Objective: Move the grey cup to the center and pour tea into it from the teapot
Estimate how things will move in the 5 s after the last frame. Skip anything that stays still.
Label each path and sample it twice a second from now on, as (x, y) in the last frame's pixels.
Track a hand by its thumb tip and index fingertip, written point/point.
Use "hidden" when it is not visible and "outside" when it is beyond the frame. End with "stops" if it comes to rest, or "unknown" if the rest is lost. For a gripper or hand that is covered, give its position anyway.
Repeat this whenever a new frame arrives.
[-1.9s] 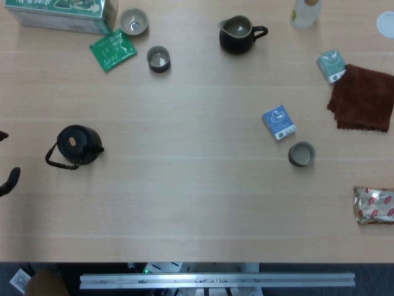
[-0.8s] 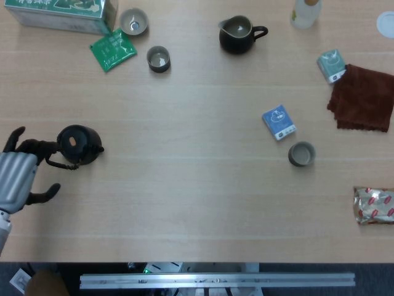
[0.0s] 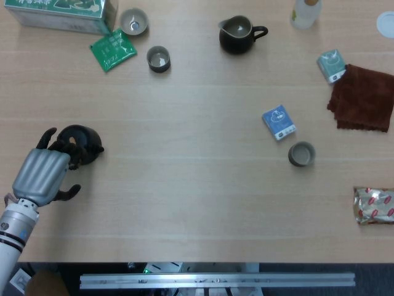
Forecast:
black teapot: (78, 146) (78, 146) (78, 146) (78, 146) (78, 147) (81, 149) (86, 154) (87, 158) (83, 152) (77, 144) (73, 139)
left robot hand: (79, 186)/(83, 152) (73, 185)/(78, 157) (71, 187)/(77, 160) (72, 191)/(76, 166) (74, 193)/(76, 173) (80, 184)/(77, 176) (89, 176)/(78, 173) (84, 167)/(76, 165) (78, 155)/(70, 154) (72, 147)/(63, 144) (69, 144)/(59, 139)

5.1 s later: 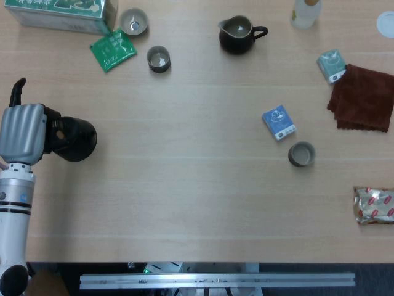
black teapot: (72, 138) (67, 130) (64, 129) (59, 132) (52, 134) (48, 136) (44, 137) (39, 138) (39, 138) (37, 139) (35, 139)
grey cup: (302, 154) (302, 154) (302, 154) (302, 154) (302, 154) (302, 154) (299, 153) (279, 150) (241, 148) (205, 148) (195, 146)
left robot hand: (68, 143)/(58, 138) (64, 139)/(55, 134) (60, 138)/(51, 134) (55, 141)/(45, 136) (48, 144)/(39, 139) (44, 146)/(34, 140) (40, 146)/(30, 141) (34, 147)/(25, 141) (34, 148)/(25, 142) (33, 149)/(24, 143) (30, 149)/(21, 143)
right robot hand: outside outside (374, 160)/(354, 116) (341, 171)/(315, 138) (320, 168)/(296, 139) (314, 169)/(292, 144) (304, 166)/(287, 145) (286, 162)/(268, 141) (248, 160)/(229, 138) (213, 160)/(191, 139) (202, 158)/(180, 139)

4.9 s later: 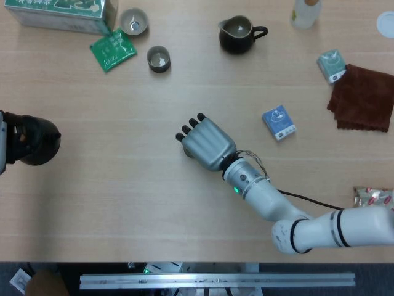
black teapot: (35, 139) (33, 140) (34, 141) (39, 141) (59, 141) (88, 138) (112, 136) (126, 132) (135, 129) (142, 128) (149, 128)
left robot hand: (31, 149)/(22, 143) (28, 150)/(19, 144) (30, 150)/(20, 144) (34, 151)/(26, 145) (58, 149)/(49, 144) (90, 145)/(82, 141) (117, 142)/(109, 138) (133, 139)/(127, 135) (144, 136)/(139, 132) (153, 137)/(149, 132) (162, 139)/(159, 134)
right robot hand: (203, 158)/(180, 139) (201, 157)/(179, 138) (203, 157)/(177, 136) (210, 140)/(186, 115) (301, 101)/(276, 64) (369, 88)/(350, 44) outside outside outside outside outside

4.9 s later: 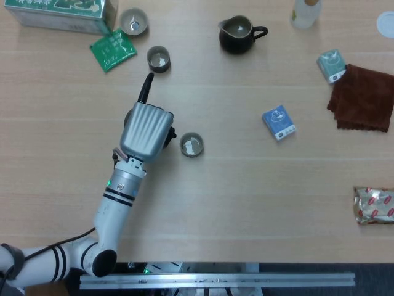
black teapot: (148, 128) (154, 128) (156, 129) (159, 130) (161, 131) (149, 126) (127, 126) (118, 132) stops
left robot hand: (161, 139)/(157, 133) (167, 141)/(166, 135) (171, 144)/(170, 138) (171, 143)/(169, 137) (169, 141)/(167, 135) (152, 135)/(147, 129) (126, 133)/(120, 128) (116, 138)/(111, 133) (113, 139)/(110, 133) (113, 138)/(114, 129) (114, 138)/(120, 123)

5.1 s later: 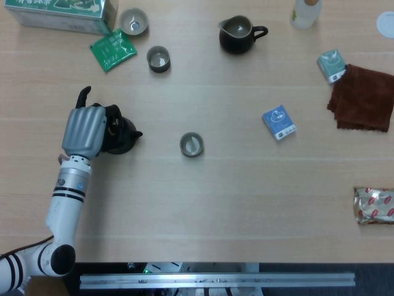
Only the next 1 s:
left robot hand: (114, 138)/(121, 122) (115, 137)/(122, 112) (98, 132)/(101, 108)

